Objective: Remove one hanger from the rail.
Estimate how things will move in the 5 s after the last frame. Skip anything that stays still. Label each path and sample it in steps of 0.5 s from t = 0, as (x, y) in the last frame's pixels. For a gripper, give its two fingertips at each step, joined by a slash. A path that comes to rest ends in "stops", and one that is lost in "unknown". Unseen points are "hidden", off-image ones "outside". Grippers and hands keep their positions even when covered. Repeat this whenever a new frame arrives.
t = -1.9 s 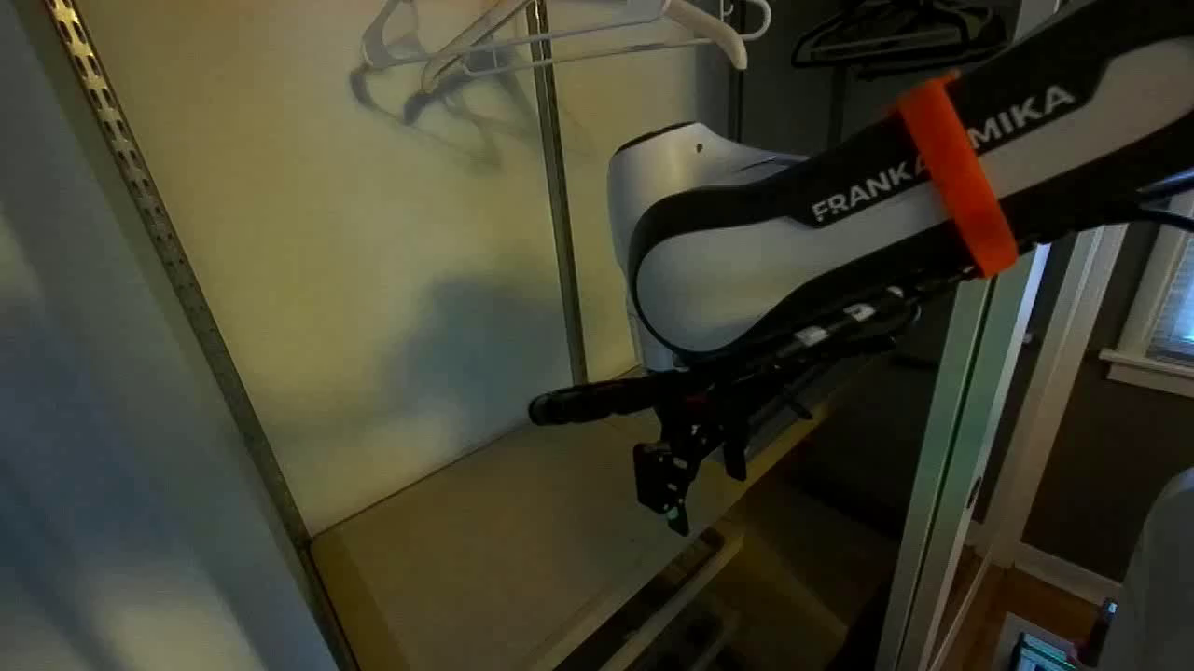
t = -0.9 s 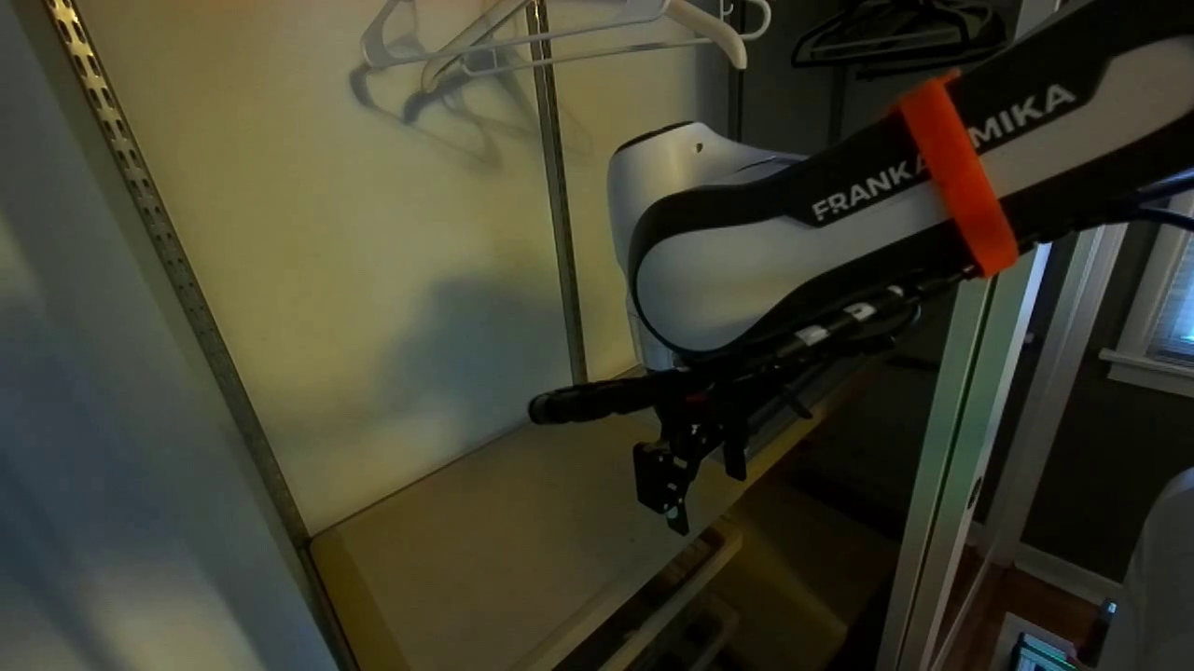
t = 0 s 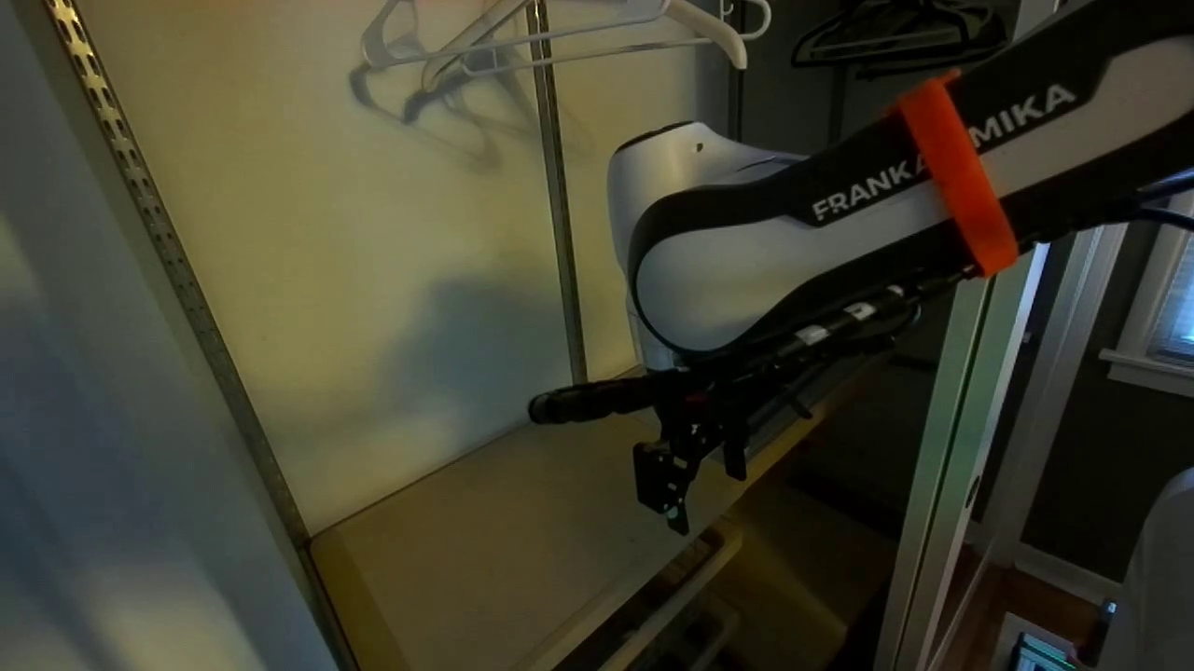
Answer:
gripper: (735, 475)/(683, 524) (735, 475)/(683, 524) (735, 461)/(685, 509) (739, 347)/(687, 386) (724, 223)/(668, 256) (709, 117)/(651, 144) (721, 38)/(665, 70) (725, 13)/(670, 49) (725, 10)/(670, 45) outside outside

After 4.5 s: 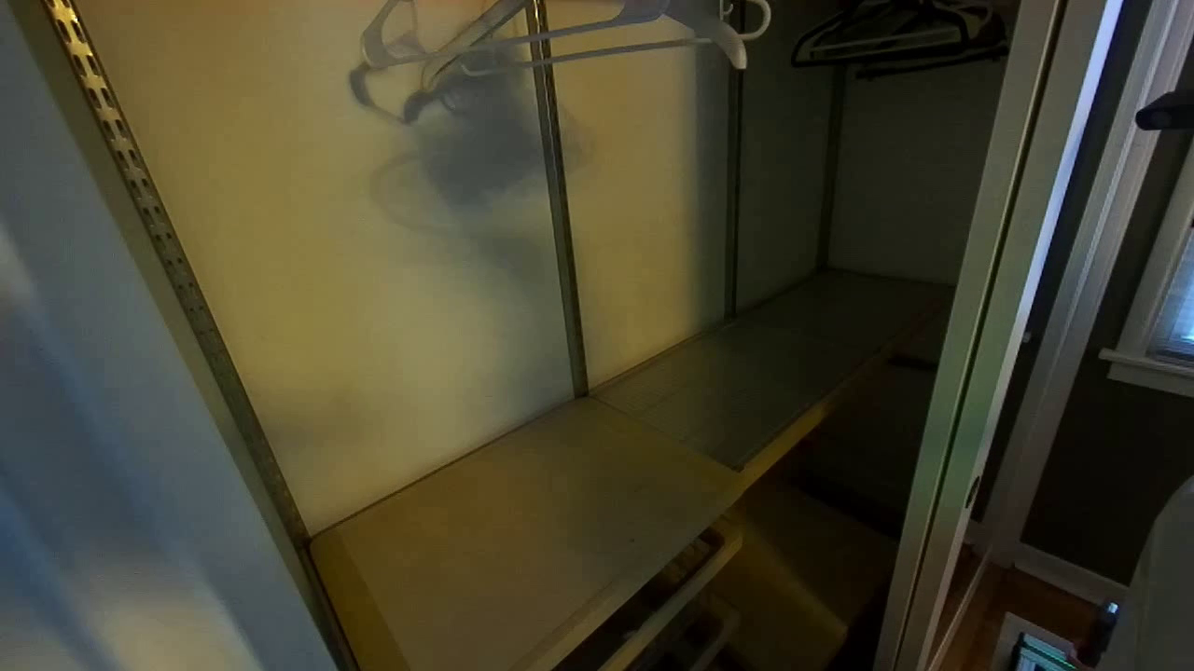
thin white notched hanger: (507, 15) (511, 15) (515, 15) (506, 12) (489, 7) (476, 4) hidden hidden hidden hidden hidden

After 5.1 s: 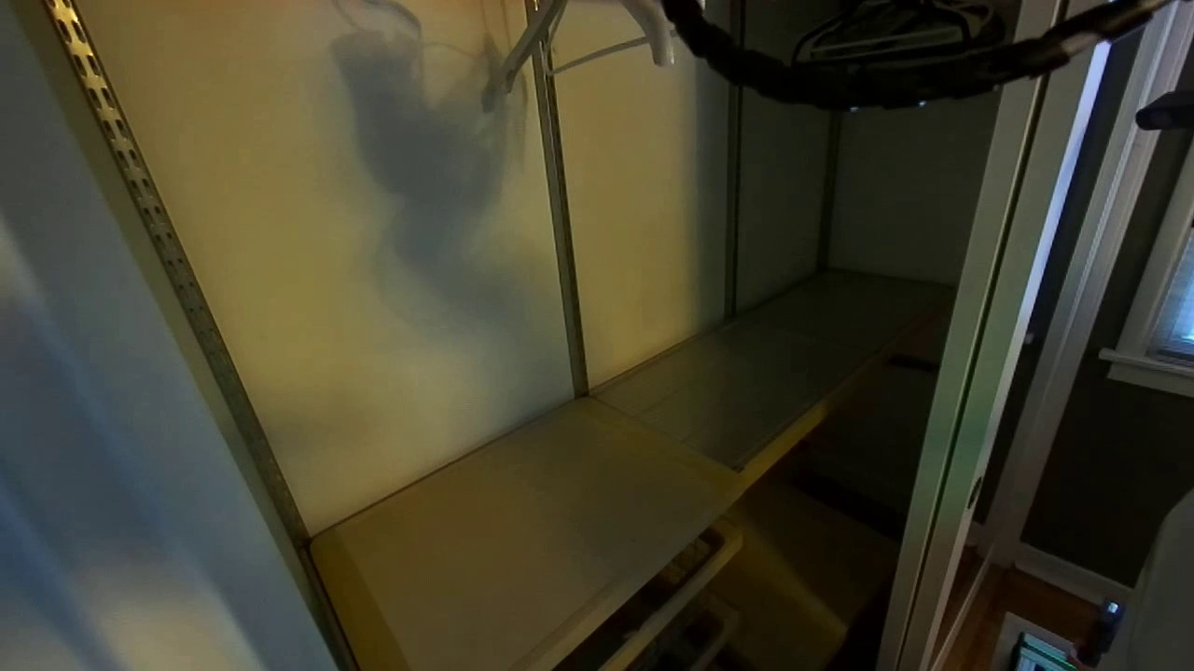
thin white notched hanger: hidden hidden hidden (426, 65) (504, 186) (571, 265) (580, 253) (560, 290) (546, 354) (552, 411) (578, 447)
thick white hanger: (582, 26) (573, 26) (563, 26) (556, 26) (557, 25) (558, 24) (559, 24) (564, 24) stops
thin white rounded hanger: (608, 7) (599, 8) (590, 9) (583, 10) (589, 12) stops
gripper: outside outside outside (540, 22)/(540, 32) (587, 181)/(587, 190) (644, 236)/(645, 243) (656, 218)/(657, 226) (615, 256)/(617, 263) (589, 328)/(591, 334) (586, 396)/(588, 402) (606, 431)/(608, 436)

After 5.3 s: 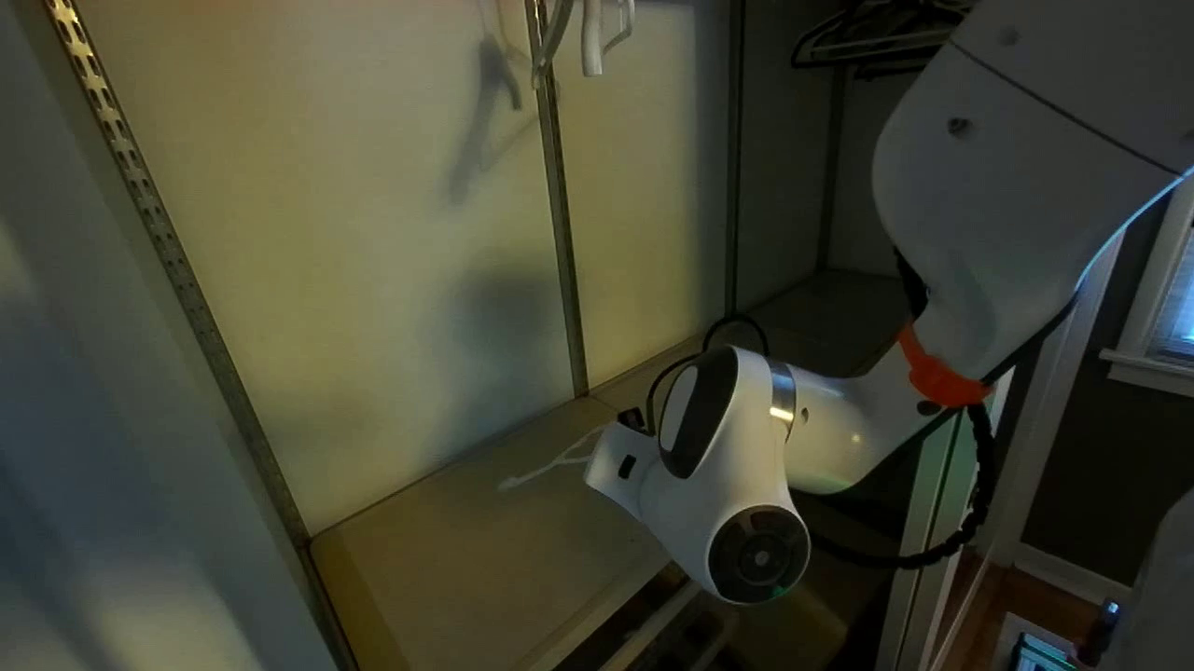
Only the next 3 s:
thin white notched hanger: (599, 470) (594, 484) (603, 503) (610, 535) stops
gripper: (620, 442)/(623, 451) (622, 445)/(633, 491) (655, 459)/(671, 528) (731, 383)/(725, 443) (771, 390)/(757, 439) (818, 343)/(785, 368) (812, 301)/(758, 314)

